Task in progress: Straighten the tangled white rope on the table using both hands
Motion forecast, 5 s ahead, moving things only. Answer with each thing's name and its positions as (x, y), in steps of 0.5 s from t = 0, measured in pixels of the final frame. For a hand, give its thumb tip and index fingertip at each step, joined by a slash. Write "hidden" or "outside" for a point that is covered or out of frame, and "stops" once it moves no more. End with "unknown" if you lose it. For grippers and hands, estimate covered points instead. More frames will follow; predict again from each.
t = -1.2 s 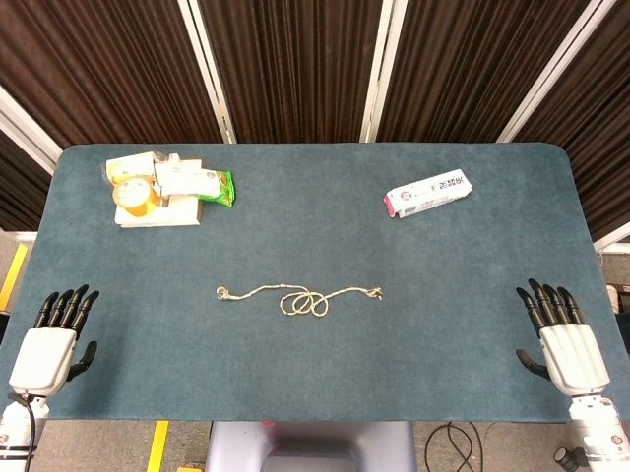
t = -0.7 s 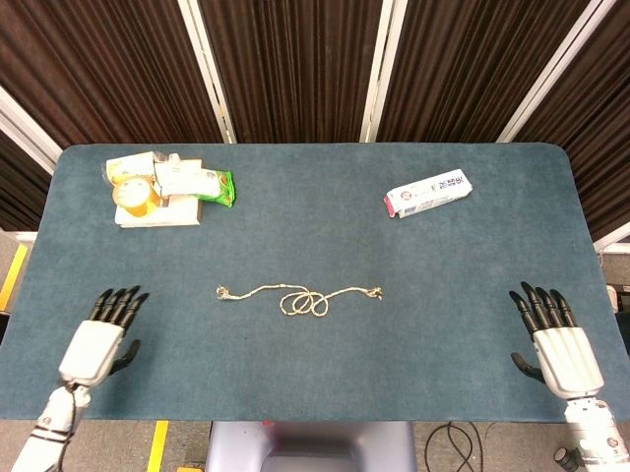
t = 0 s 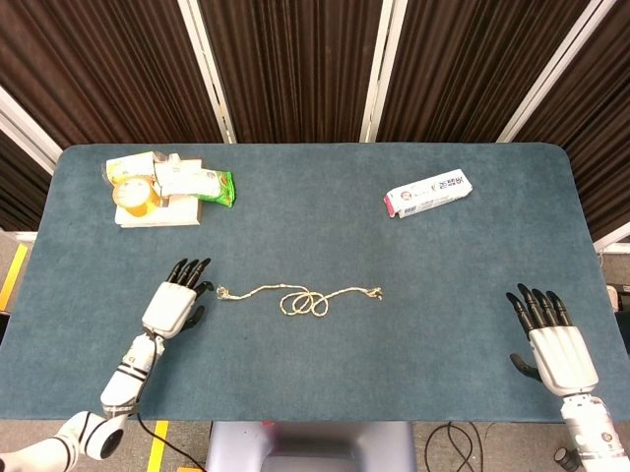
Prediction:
white rope: (300, 298) (300, 298) (300, 298) (299, 298) (297, 299) (293, 300) (289, 300) (288, 299) (288, 299) (288, 299) (294, 298)
left robot hand: (202, 308)/(212, 288) (222, 300)/(230, 290) (224, 299)/(229, 291) (221, 300)/(226, 292) (213, 302)/(219, 294) (199, 302)/(204, 295) (192, 300)/(197, 293) (190, 298)/(195, 291) (189, 297)/(194, 291) (186, 296)/(191, 289) (170, 293)/(175, 286)
right robot hand: (512, 355)/(508, 294) (513, 355)/(508, 294) (514, 353)/(510, 292) (508, 350)/(503, 290) (471, 337)/(462, 285) (408, 308)/(401, 283) (378, 295)/(374, 281) (374, 293)/(369, 277) (371, 291)/(366, 279) (375, 290)/(370, 277) (410, 281)/(406, 268)

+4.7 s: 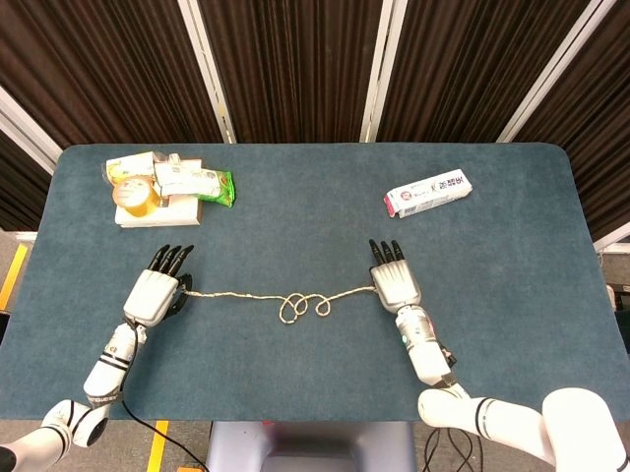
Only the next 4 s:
white rope: (288, 299) (297, 298) (318, 293) (329, 292) (332, 295) (335, 297) stops
left robot hand: (185, 295)/(190, 288) (159, 292)/(164, 285) (155, 296)/(159, 289) (151, 295)/(155, 288) (150, 297)/(155, 290) (152, 299)/(156, 292) (153, 301)/(162, 277) (141, 301)/(150, 261) (104, 329)/(104, 281)
right robot hand: (377, 289)/(372, 275) (432, 276)/(428, 263) (481, 283)/(478, 270) (505, 289)/(502, 276) (513, 291)/(510, 280) (516, 294)/(513, 284) (515, 298)/(511, 278) (518, 298)/(515, 259) (533, 322)/(535, 268)

